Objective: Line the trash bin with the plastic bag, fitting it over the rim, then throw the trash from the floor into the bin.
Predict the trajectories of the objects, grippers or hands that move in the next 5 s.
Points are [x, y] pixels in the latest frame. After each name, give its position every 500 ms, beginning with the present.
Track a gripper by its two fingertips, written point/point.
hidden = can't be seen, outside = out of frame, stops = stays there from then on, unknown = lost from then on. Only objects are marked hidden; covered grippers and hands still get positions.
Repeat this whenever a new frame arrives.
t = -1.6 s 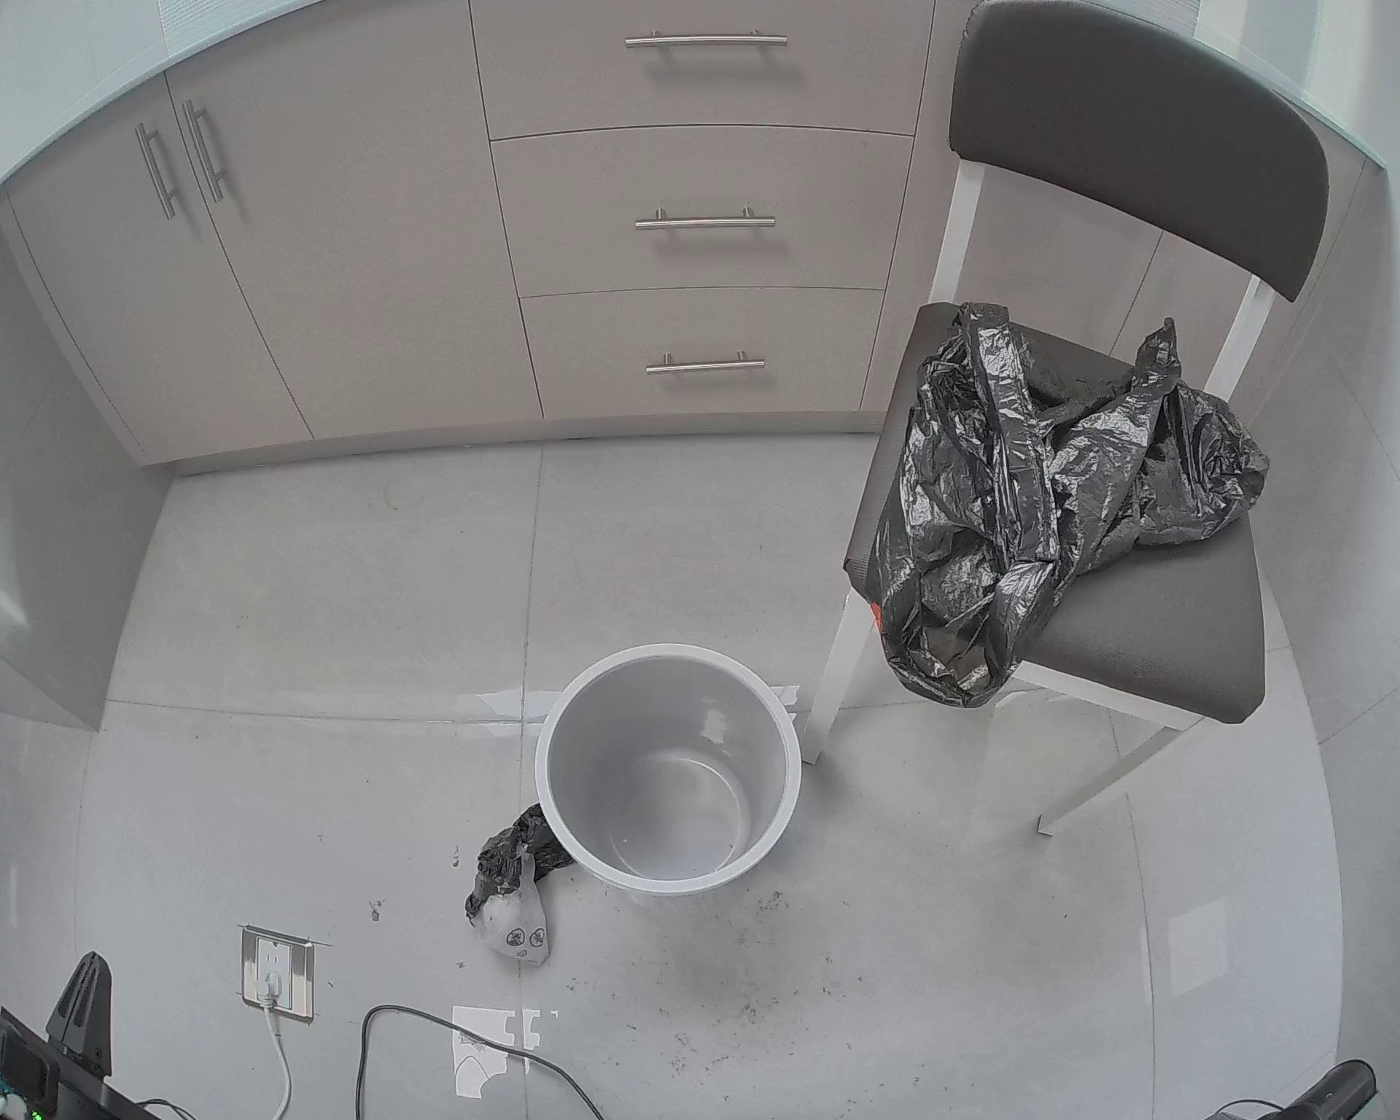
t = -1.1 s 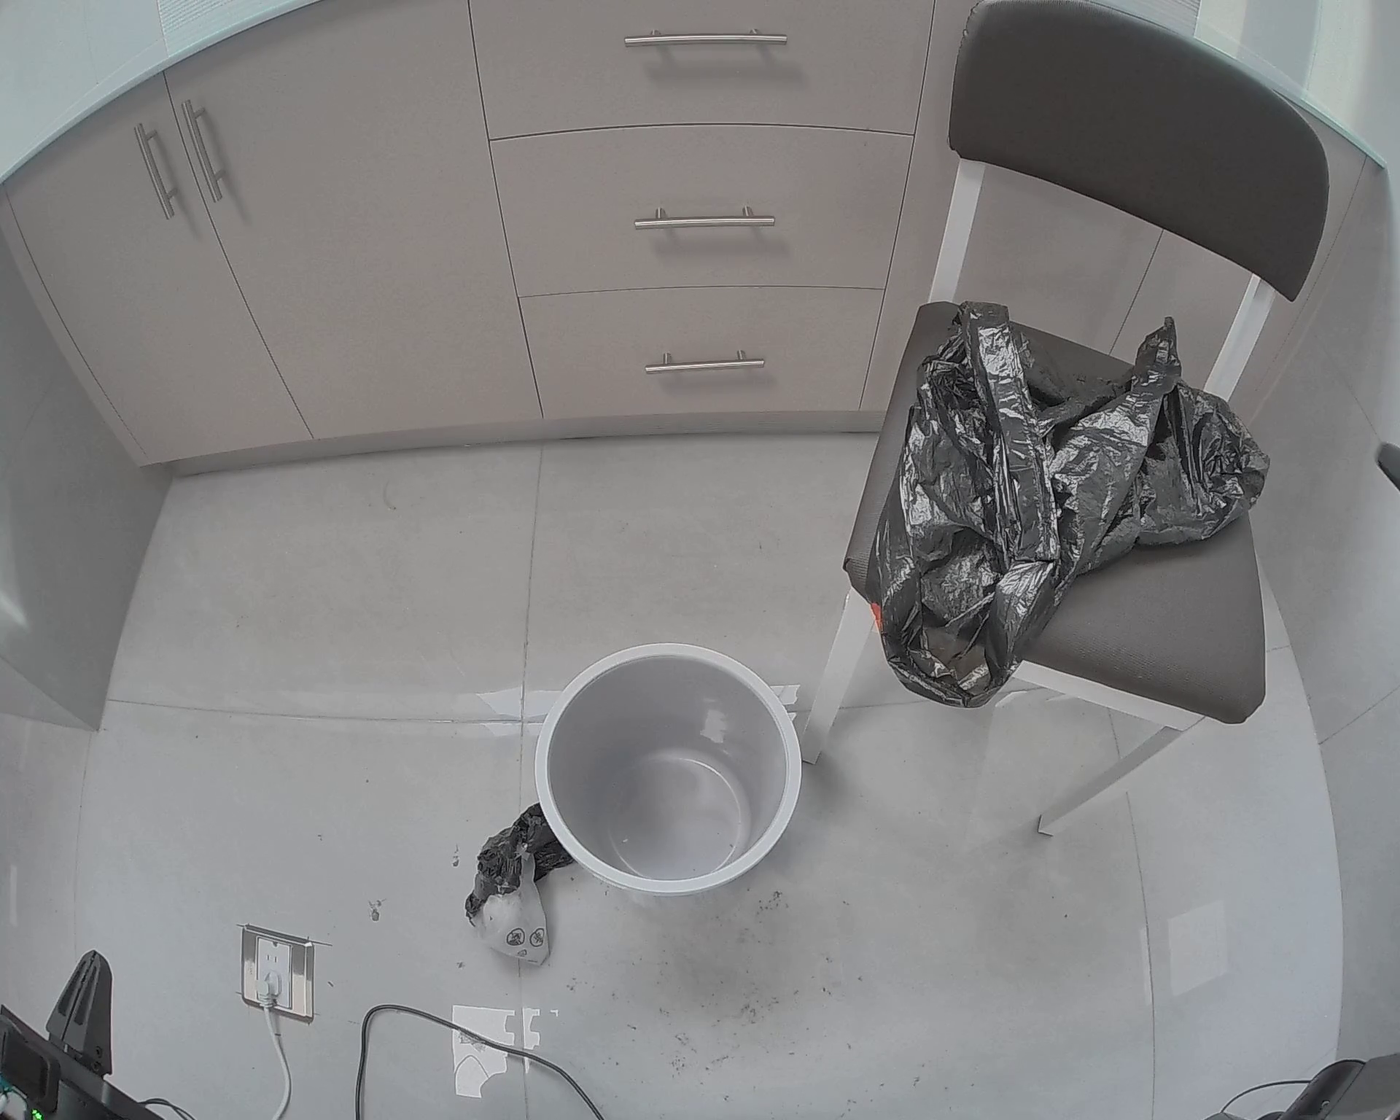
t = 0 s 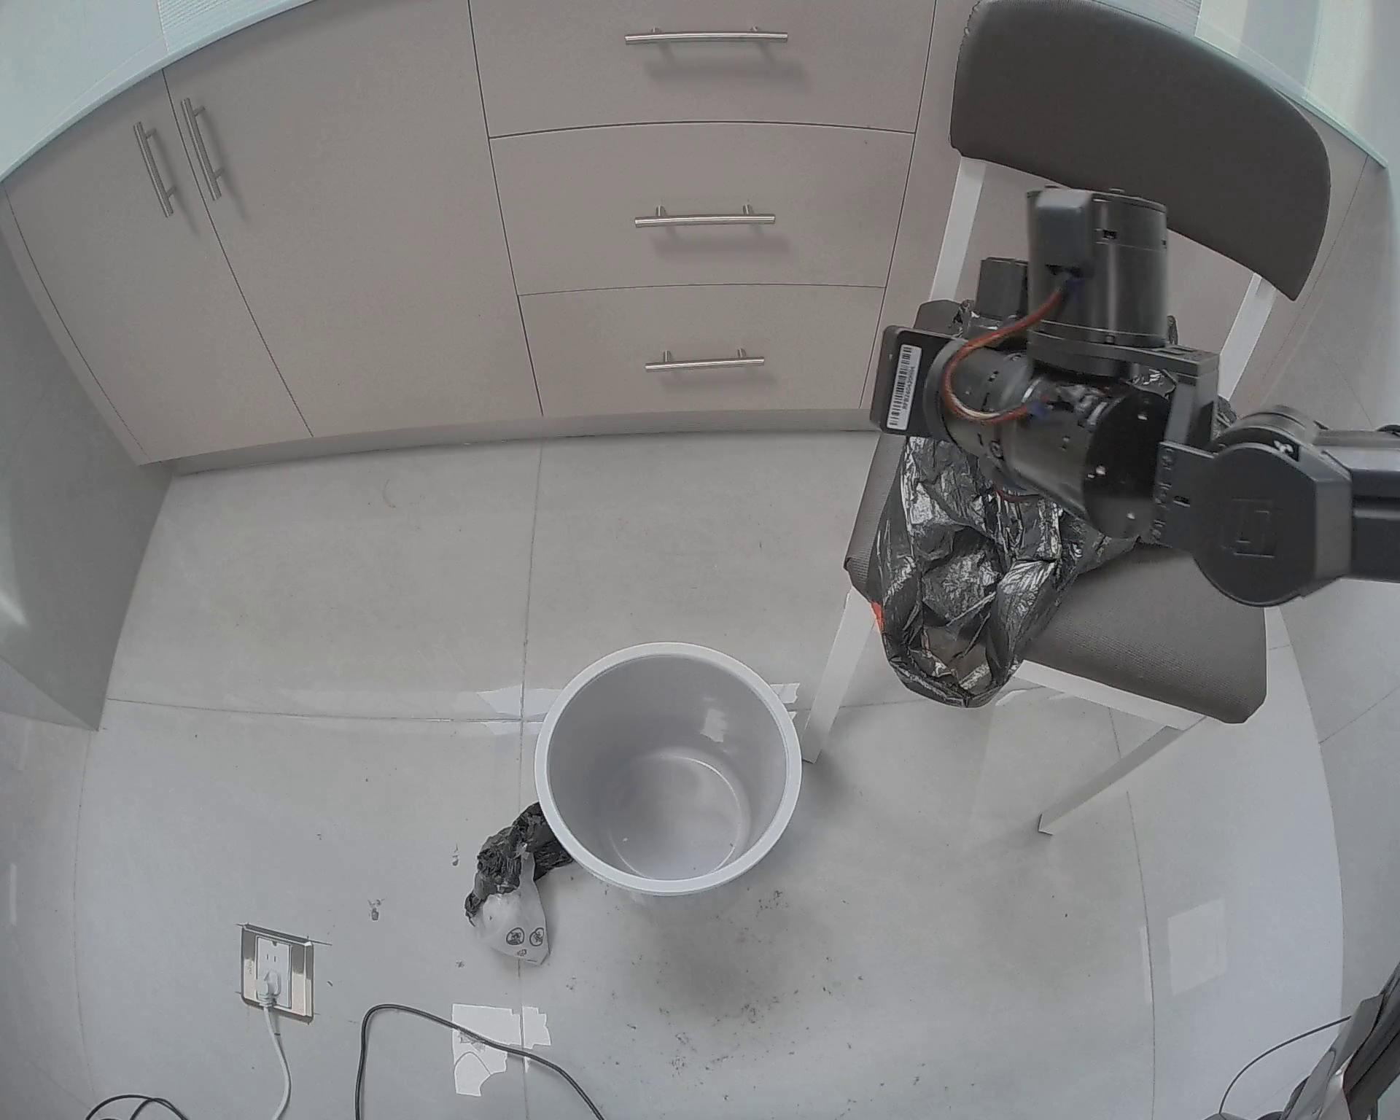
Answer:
black plastic bag: [1032, 494] [1032, 494] [1032, 494] [1032, 494] [1032, 494] [1032, 494] [1032, 494] [1032, 494] [1035, 494] [1035, 486] [1072, 470]
robot's left gripper: outside outside outside outside outside/[2, 871] [6, 874]/[8, 876] [8, 877]/[11, 878] [14, 877]/[16, 878] [22, 881]/[24, 883] [8, 860]/[11, 862] [15, 820]/[17, 821]
robot's right gripper: [906, 364]/[911, 365] [968, 361]/[973, 362] [993, 386]/[998, 387] [1000, 391]/[1004, 392] [1006, 370]/[1018, 371] [944, 385]/[1062, 390] [975, 386]/[1088, 394] [986, 414]/[1095, 420] [1037, 404]/[1044, 405] [1062, 374]/[1067, 374] [1117, 339]/[1123, 340]

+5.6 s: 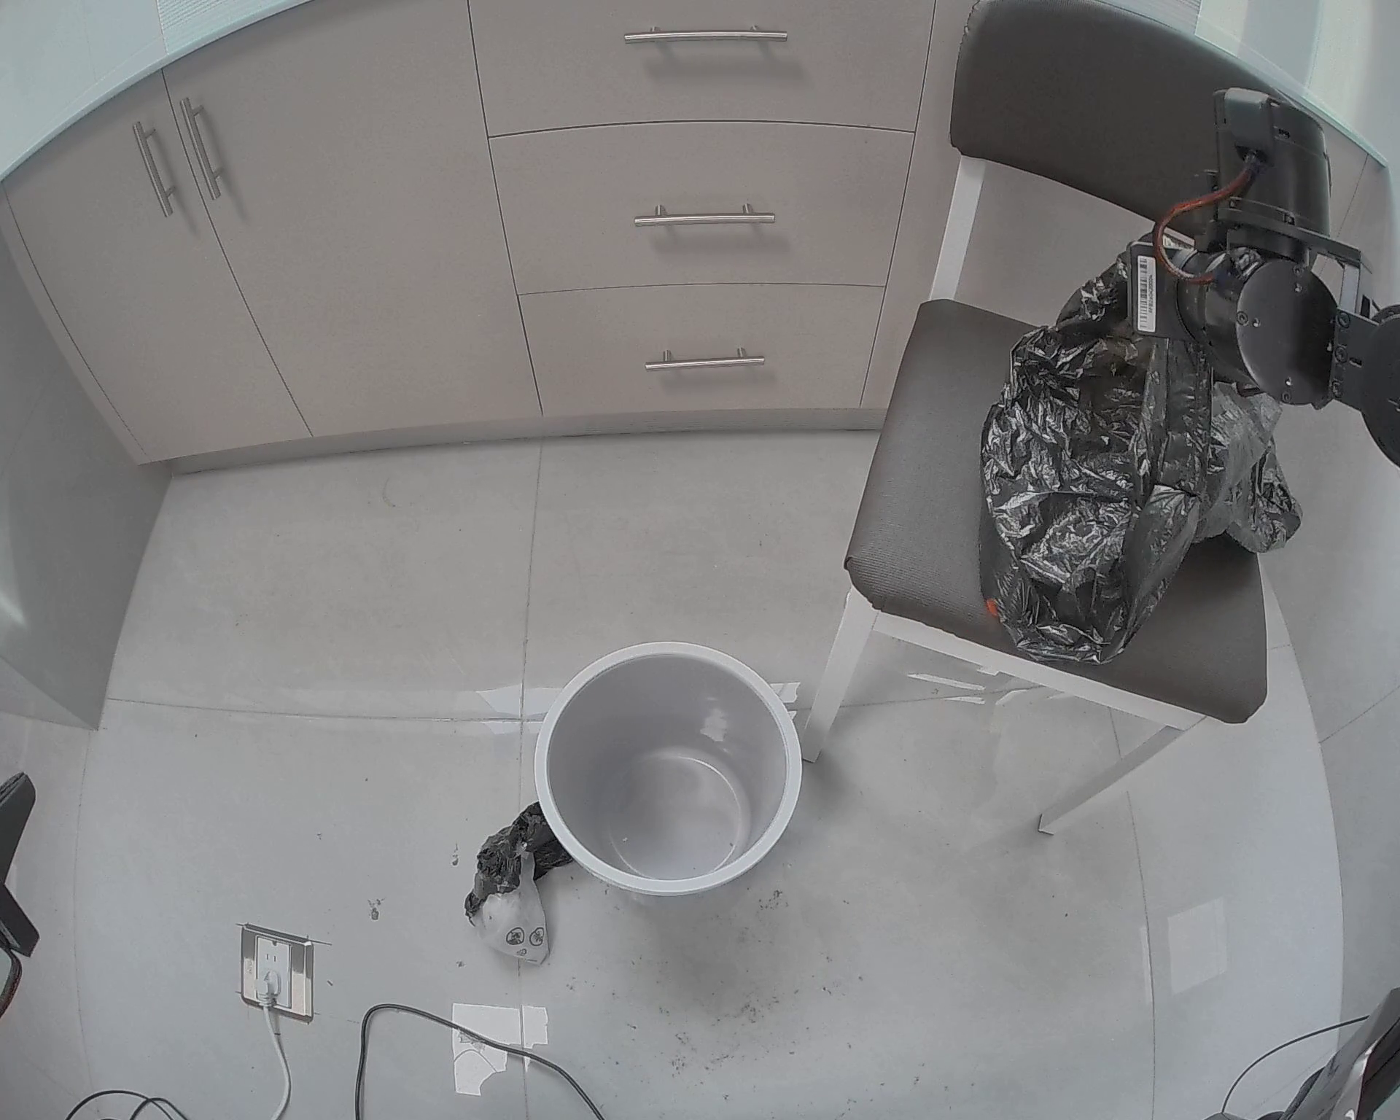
black plastic bag: [1122, 451] [1079, 425] [1045, 470] [1029, 494] [1000, 494] [993, 486] [1024, 486] [1032, 455] [1032, 452] [994, 454] [940, 455]
robot's left gripper: [30, 785]/[32, 785] [67, 736]/[70, 735] [73, 737]/[76, 736] [92, 740]/[94, 740] [130, 734]/[130, 732] [247, 627]/[247, 624] [407, 617]/[409, 614] [530, 634]/[533, 632] [523, 694]/[624, 679] [588, 657]/[710, 635] [619, 667]/[747, 643]
robot's right gripper: [1181, 283]/[1187, 284] [1145, 250]/[1152, 252] [1093, 342]/[1097, 347] [1071, 381]/[1073, 388] [1071, 351]/[1071, 359] [1142, 224]/[1139, 234] [1185, 145]/[1181, 158] [1197, 80]/[1193, 94] [1181, 71]/[1177, 85] [1131, 17]/[1127, 33] [1043, 33]/[1039, 50]

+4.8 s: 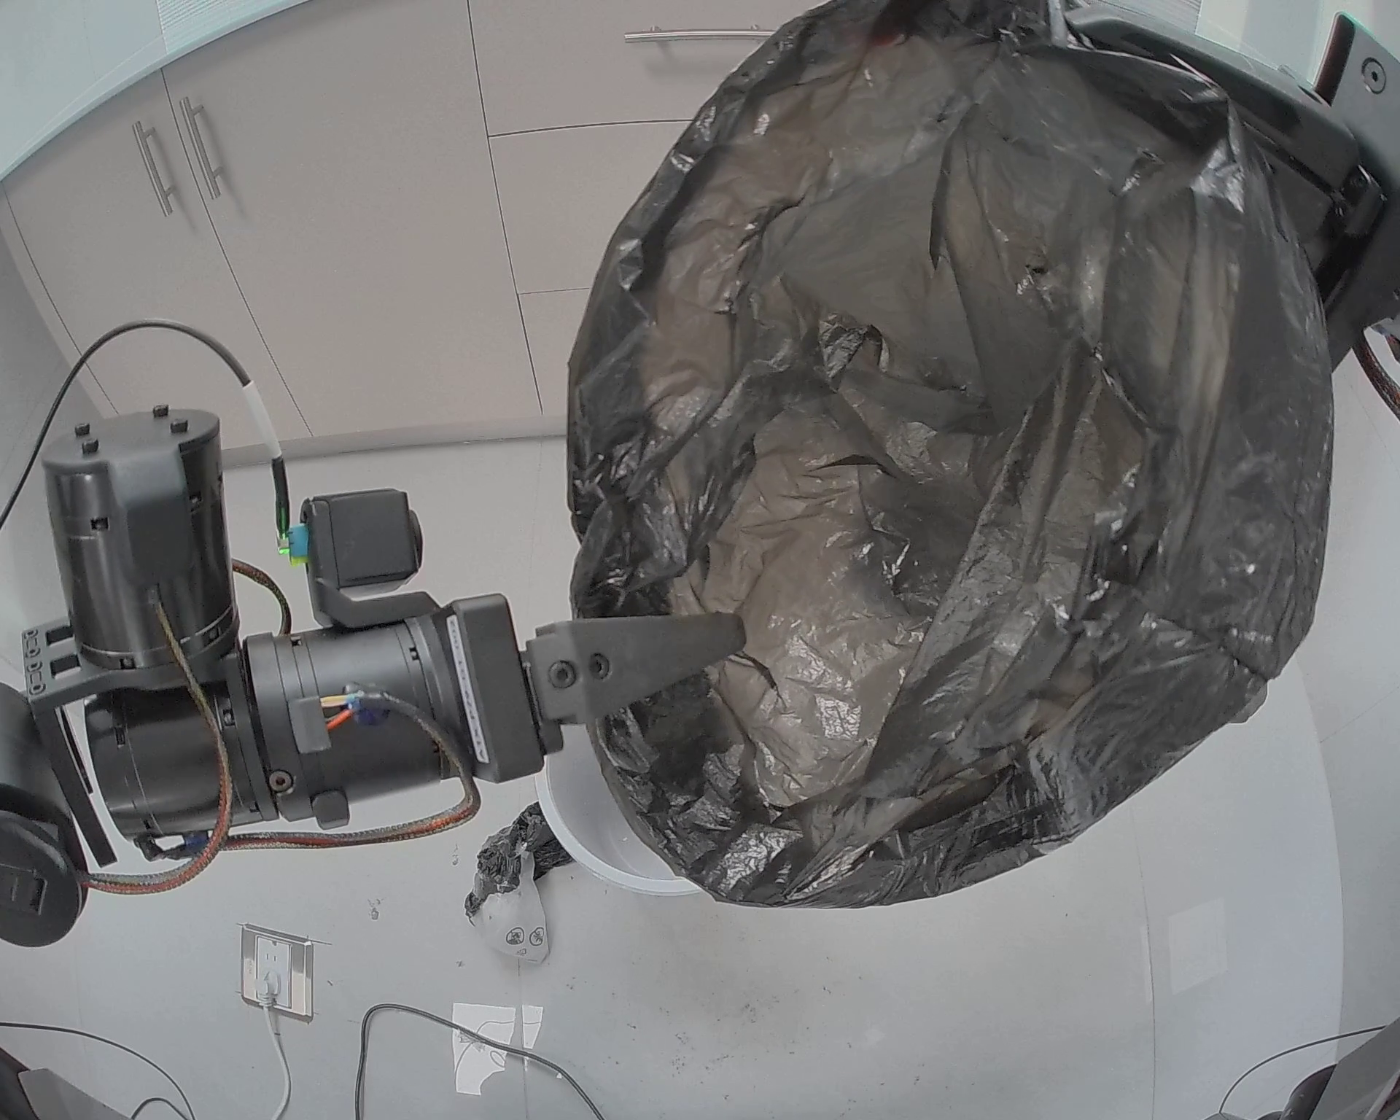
black plastic bag: [947, 453] [930, 457] [912, 462] [915, 462] [907, 466] [842, 551] [753, 663] [676, 734] [599, 805] [510, 811] [421, 818]
robot's left gripper: [610, 660]/[737, 637] [631, 657]/[760, 631] [630, 688]/[760, 670] [607, 691]/[733, 675] [639, 669]/[644, 668] [600, 741]/[606, 740] [487, 799]/[492, 798] [418, 836]/[420, 834] [406, 901]/[409, 901] [354, 937]/[356, 937] [282, 962]/[283, 962]
robot's right gripper: [1067, 20]/[1063, 37] [1020, 47]/[1015, 65] [1016, 42]/[1012, 60] [1018, 49]/[1014, 67] [1013, 60]/[1008, 78] [967, 166]/[964, 184] [889, 388]/[892, 399] [765, 489]/[769, 501] [642, 791]/[651, 795] [433, 1005]/[449, 1003] [273, 1049]/[289, 1047]

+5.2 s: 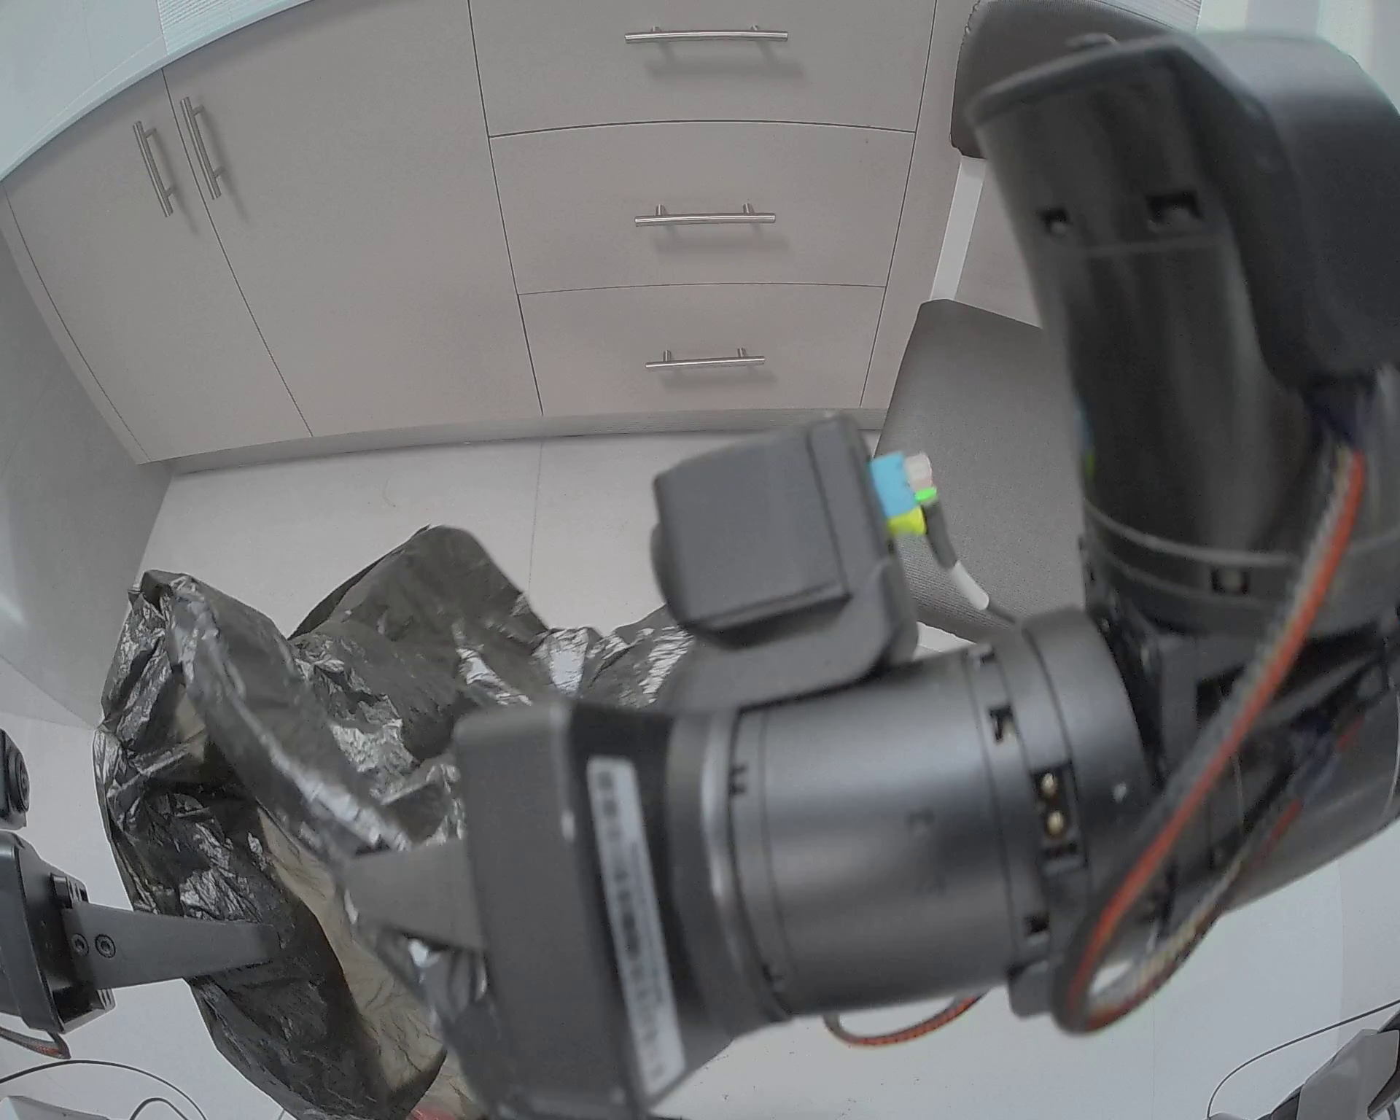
black plastic bag: [385, 820] [442, 813] [549, 763] [661, 724] [746, 698] [786, 699] [790, 718] [726, 782] [661, 842] [628, 849] [595, 855]
robot's left gripper: [272, 944]/[273, 944] [270, 931]/[271, 931] [379, 821]/[381, 819] [529, 745]/[533, 742] [591, 708]/[595, 704] [645, 732]/[649, 729] [664, 764]/[668, 761] [618, 802]/[622, 799] [537, 879]/[540, 876] [513, 878]/[516, 875] [491, 859]/[494, 855]
robot's right gripper: [345, 886]/[360, 885] [601, 574]/[612, 575] [704, 571]/[713, 573] [824, 574]/[831, 576] [898, 530]/[904, 534] [934, 525]/[940, 529] [919, 564]/[925, 567] [806, 680]/[813, 682] [675, 833]/[684, 833] [638, 868]/[647, 869] [612, 796]/[620, 799]

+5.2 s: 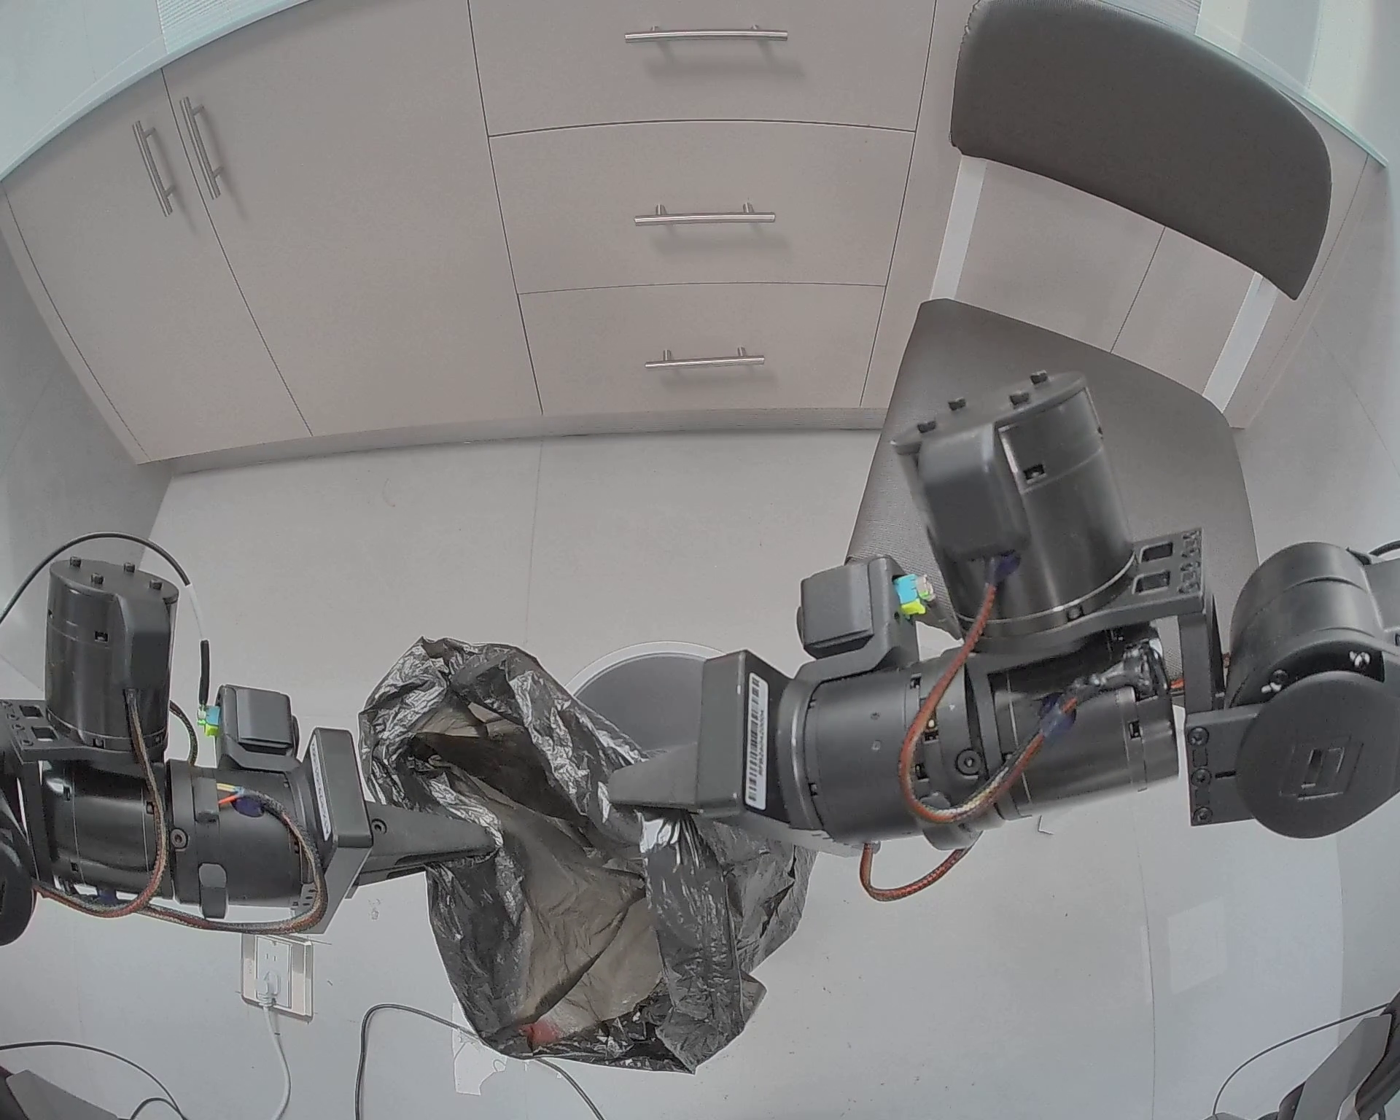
black plastic bag: [582, 857] [556, 876] [551, 868] [551, 854] [562, 823] [580, 773] [591, 735] [604, 755] [609, 755] [623, 742] [654, 745]
robot's left gripper: [487, 848]/[490, 844] [460, 858]/[463, 855] [445, 848]/[448, 845] [434, 843]/[438, 841] [441, 818]/[444, 817] [451, 794]/[454, 792] [448, 767]/[452, 765] [454, 766]/[458, 765] [462, 764]/[466, 763] [478, 739]/[481, 737] [508, 722]/[512, 721]
robot's right gripper: [612, 791]/[619, 793] [539, 847]/[547, 850] [536, 853]/[544, 856] [569, 791]/[576, 793] [593, 737]/[600, 739] [622, 650]/[628, 652] [664, 593]/[670, 595] [723, 640]/[728, 641] [734, 644]/[740, 644] [753, 616]/[759, 616] [807, 618]/[812, 618]

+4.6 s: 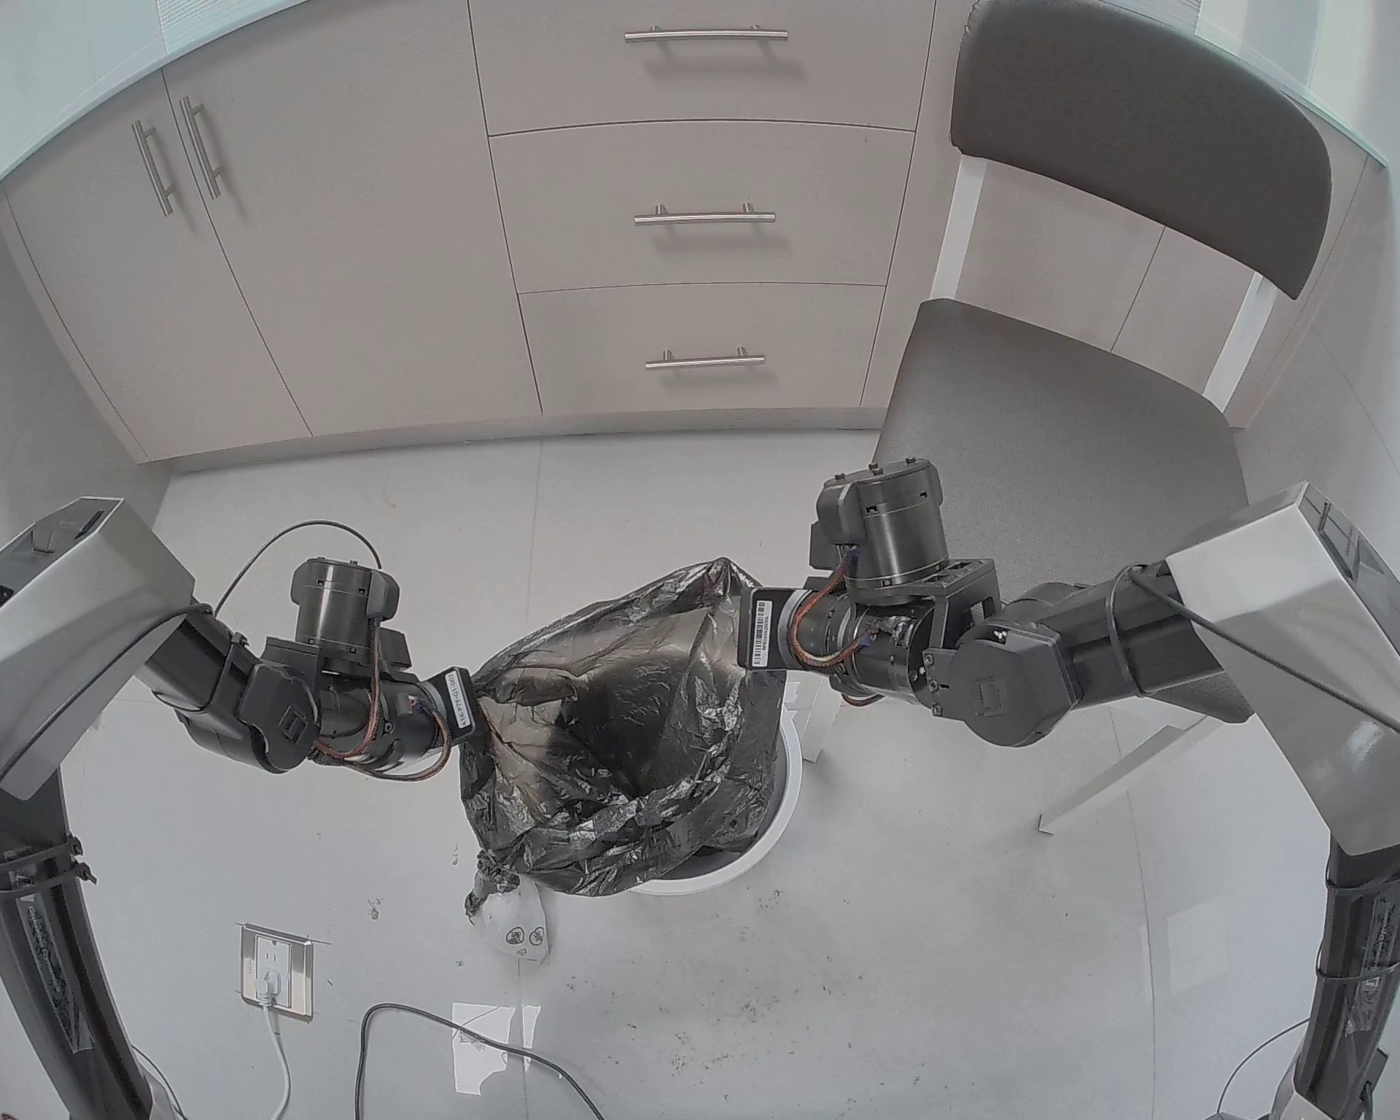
black plastic bag: [626, 739] [661, 746] [668, 771] [666, 780] [663, 779] [661, 768] [658, 757] stops
robot's left gripper: [483, 730]/[487, 729] [514, 726]/[518, 725] [526, 736]/[529, 734] [524, 735]/[527, 734] [523, 730]/[526, 729] [519, 721]/[522, 719] [519, 714]/[522, 713] [517, 702]/[520, 700] [514, 708]/[532, 700] [468, 704]/[553, 668] [474, 705]/[558, 670]
robot's right gripper: [759, 614]/[764, 615] [811, 628]/[817, 628] [824, 685]/[829, 685] [808, 709]/[813, 708] [803, 722]/[808, 720] [796, 687]/[801, 685] [798, 680]/[803, 678] [768, 660]/[774, 658] [775, 657]/[780, 655] [780, 656]/[785, 654] [740, 663]/[832, 633]

